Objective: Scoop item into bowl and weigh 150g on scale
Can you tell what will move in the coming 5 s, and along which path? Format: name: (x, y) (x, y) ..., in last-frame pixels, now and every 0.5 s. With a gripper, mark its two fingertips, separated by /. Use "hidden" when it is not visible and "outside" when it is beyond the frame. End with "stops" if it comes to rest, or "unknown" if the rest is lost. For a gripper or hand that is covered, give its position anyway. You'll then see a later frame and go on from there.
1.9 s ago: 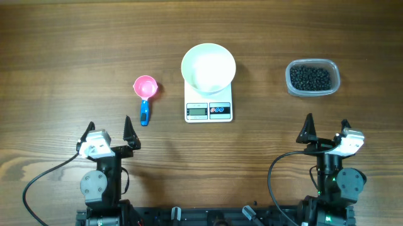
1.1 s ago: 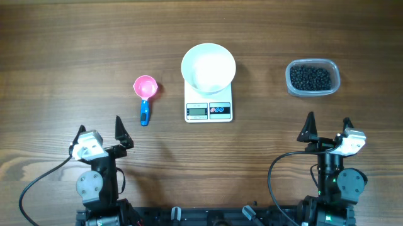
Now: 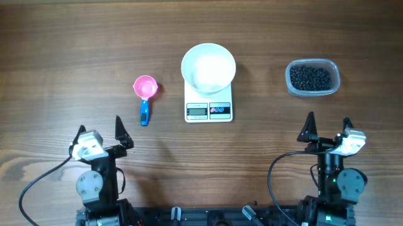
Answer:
robot's left gripper: (84, 126)/(117, 118) (84, 126)/(117, 118) (84, 126)/(117, 118) (84, 126)/(117, 118) (84, 126)/(117, 118) (84, 126)/(117, 118) (85, 126)/(118, 117) (97, 110)/(134, 121) (115, 96)/(148, 109) (122, 102)/(149, 104) (125, 112)/(146, 99)

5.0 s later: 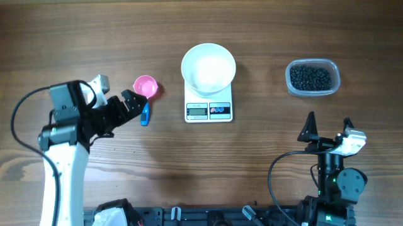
robot's left gripper: (125, 112)/(146, 99) (119, 118)/(140, 101) (122, 116)/(144, 103) (130, 114)/(150, 105) (136, 113)/(153, 105) (141, 114)/(153, 108) (140, 112)/(157, 104) (149, 111)/(161, 106) (151, 112)/(158, 109) (152, 113)/(157, 111) (154, 114)/(157, 112)

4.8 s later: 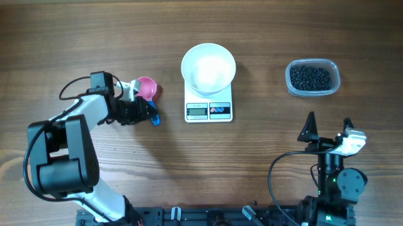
pink scoop with blue handle: (148, 97) (150, 96) (147, 90) (140, 77) (136, 72) (130, 71) (129, 53) (151, 47) (149, 40) (142, 32) (138, 29)
robot's left gripper: (154, 114)/(157, 112) (156, 114)/(158, 113) (156, 107)/(156, 107) (153, 95)/(153, 95) (159, 94)/(159, 94) (153, 94)/(153, 94) (157, 74)/(157, 74) (180, 69)/(180, 69) (180, 67)/(180, 67) (174, 52)/(174, 52) (170, 46)/(170, 46)
robot's right gripper: (311, 113)/(345, 118) (311, 113)/(345, 118) (311, 113)/(345, 118) (314, 111)/(347, 117) (311, 114)/(308, 111) (310, 104)/(310, 108) (299, 109)/(287, 107) (292, 70)/(276, 81) (290, 32)/(289, 55) (198, 63)/(212, 70) (184, 45)/(192, 55)

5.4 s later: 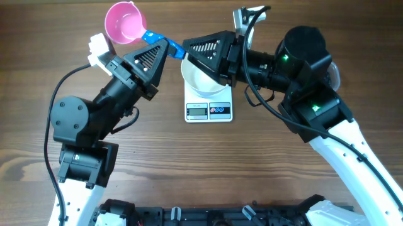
pink scoop with blue handle: (136, 29) (138, 31) (143, 35) (144, 36) (145, 36) (166, 32) (192, 27) (237, 32) (277, 60) (299, 45) (317, 35)
robot's left gripper: (166, 43)/(166, 43) (171, 45)/(170, 45) (172, 48)/(172, 47) (173, 48)/(173, 48) (174, 49)/(173, 48) (177, 56)/(169, 37) (178, 72)/(175, 48) (171, 93)/(184, 74) (165, 116)/(182, 95) (160, 105)/(183, 96) (208, 102)/(215, 103)
robot's right gripper: (185, 45)/(190, 56) (179, 49)/(183, 58) (178, 51)/(182, 58) (177, 51)/(181, 57) (178, 52)/(180, 55) (179, 53)/(179, 55) (203, 42)/(204, 43) (261, 48)/(262, 50) (284, 70)/(286, 71) (299, 64)/(302, 65) (330, 56)/(333, 57)

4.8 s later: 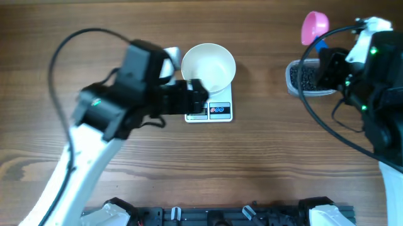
robot's left gripper: (178, 97)/(208, 95) (209, 100)/(209, 100) (207, 106)/(208, 106) (211, 111)/(211, 111) (207, 113)/(212, 112) (198, 116)/(225, 111) (192, 118)/(221, 114) (183, 113)/(211, 106) (184, 115)/(212, 109) stops
robot's right gripper: (323, 52)/(326, 53) (326, 56)/(329, 56) (323, 55)/(326, 55) (323, 54)/(325, 54) (323, 52)/(326, 52) (324, 45)/(327, 45) stops

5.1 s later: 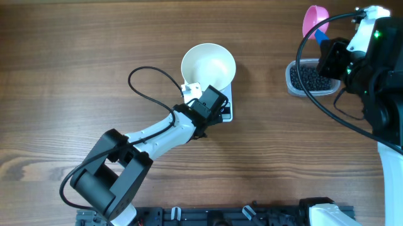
pink scoop with blue handle: (317, 28) (317, 28) (317, 27) (317, 27) (321, 23) (329, 15) (361, 1) hidden hidden (381, 4) (376, 11)
robot's left gripper: (185, 117)/(213, 110) (184, 118)/(212, 112) (184, 118)/(212, 112) (186, 105)/(217, 99) (120, 113)/(147, 94) (98, 117)/(121, 93) stops
robot's right gripper: (324, 45)/(327, 45) (324, 45)/(327, 45) (324, 45)/(327, 45) (324, 45)/(327, 45) (325, 41)/(328, 42) (323, 40)/(326, 40) (374, 16)/(377, 17) outside outside (387, 24)/(390, 25) (378, 38)/(380, 39)

